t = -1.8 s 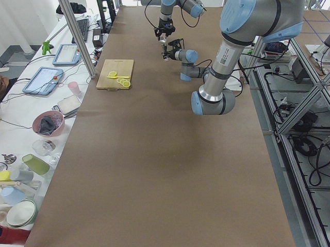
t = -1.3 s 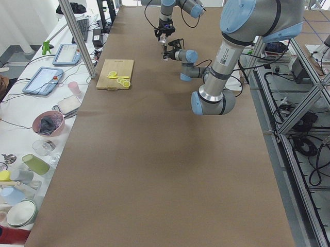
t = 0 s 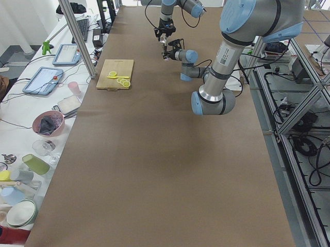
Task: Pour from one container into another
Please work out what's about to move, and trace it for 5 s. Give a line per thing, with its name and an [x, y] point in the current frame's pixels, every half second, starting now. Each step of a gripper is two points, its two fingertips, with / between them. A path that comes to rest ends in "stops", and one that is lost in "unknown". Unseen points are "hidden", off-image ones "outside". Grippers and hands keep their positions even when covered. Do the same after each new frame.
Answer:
steel jigger: [165, 53] [165, 53] [165, 53] [163, 54] [158, 55] [153, 57] [147, 58] [141, 60] [140, 64] [139, 68] [138, 68]
small clear glass cup: [163, 39] [162, 38] [159, 31] [155, 24] [152, 15] [149, 11] [146, 9] [143, 8] [144, 12] [146, 18] [150, 25]
robot's left gripper: [163, 54]/[165, 53] [163, 54]/[165, 53] [163, 54]/[165, 53] [162, 54]/[164, 53] [156, 56]/[158, 56] [150, 56]/[152, 56] [142, 60]/[144, 59] [138, 61]/[140, 60] [135, 64]/[137, 63] [136, 69]/[138, 69] [136, 69]/[139, 68]
robot's right gripper: [166, 41]/[160, 42] [166, 40]/[160, 41] [163, 35]/[156, 36] [159, 29]/[152, 28] [156, 21]/[150, 20] [154, 14]/[148, 12] [151, 11]/[145, 9] [147, 13]/[142, 11] [146, 16]/[141, 15] [149, 21]/[145, 20] [153, 28]/[149, 27]

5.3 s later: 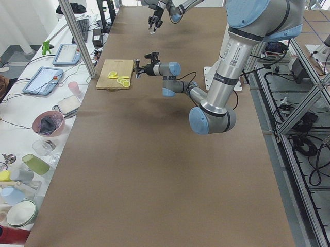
steel jigger: [137, 68] [133, 74] [132, 77] [134, 74] [136, 75] [137, 81] [139, 87] [140, 91] [141, 94] stops
small clear glass cup: [153, 29] [155, 31] [157, 32] [157, 34] [158, 36] [159, 37] [160, 39] [160, 40] stops
robot's left gripper: [134, 70]/[136, 70] [129, 75]/[131, 74] [128, 82]/[129, 81] [129, 76]/[130, 75] [133, 76]/[133, 75] [134, 83]/[134, 81] [134, 92]/[134, 89] [137, 96]/[136, 93] [137, 97]/[137, 95] [138, 98]/[137, 96] [138, 100]/[138, 98]
robot's right gripper: [155, 33]/[151, 31] [158, 36]/[153, 34] [159, 37]/[155, 35] [160, 38]/[155, 36] [160, 40]/[155, 39] [160, 42]/[156, 41] [162, 43]/[157, 42] [162, 44]/[158, 43] [162, 44]/[157, 43] [163, 43]/[156, 42] [164, 43]/[155, 40]

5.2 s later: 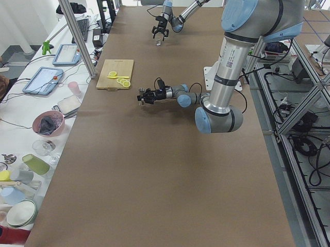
robot's left gripper: [138, 99]/[137, 97] [137, 97]/[137, 95] [137, 97]/[137, 95] [137, 97]/[137, 95] [137, 98]/[137, 96] [137, 98]/[137, 97] [138, 99]/[137, 96] [139, 100]/[138, 96] [140, 101]/[139, 95] [142, 102]/[140, 93] [145, 100]/[144, 91]
robot's right gripper: [163, 41]/[154, 39] [161, 32]/[152, 29] [158, 26]/[151, 23] [155, 23]/[150, 19] [156, 17]/[152, 12] [161, 9]/[162, 6] [164, 8]/[166, 4] [164, 6]/[166, 2] stops

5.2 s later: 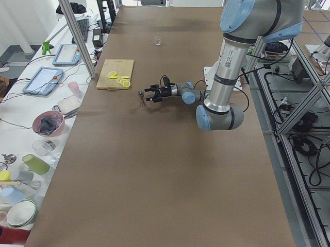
robot's left gripper: [146, 99]/[145, 91] [148, 101]/[146, 92] [152, 100]/[151, 91] [157, 96]/[157, 88] [159, 91]/[158, 82] [158, 80]/[159, 72] [151, 68]/[153, 63] [132, 58]/[137, 55] [116, 66]/[124, 62] [111, 91]/[120, 84] [115, 119]/[121, 107]

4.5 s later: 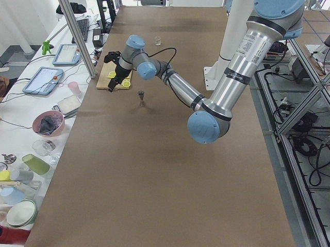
robot's left gripper: [111, 90]/[120, 83] [114, 118]/[121, 107] [125, 137]/[127, 123] [140, 166]/[140, 149] [151, 183]/[151, 165] [153, 181]/[152, 163] [156, 174]/[154, 156] [161, 175]/[159, 158] stops

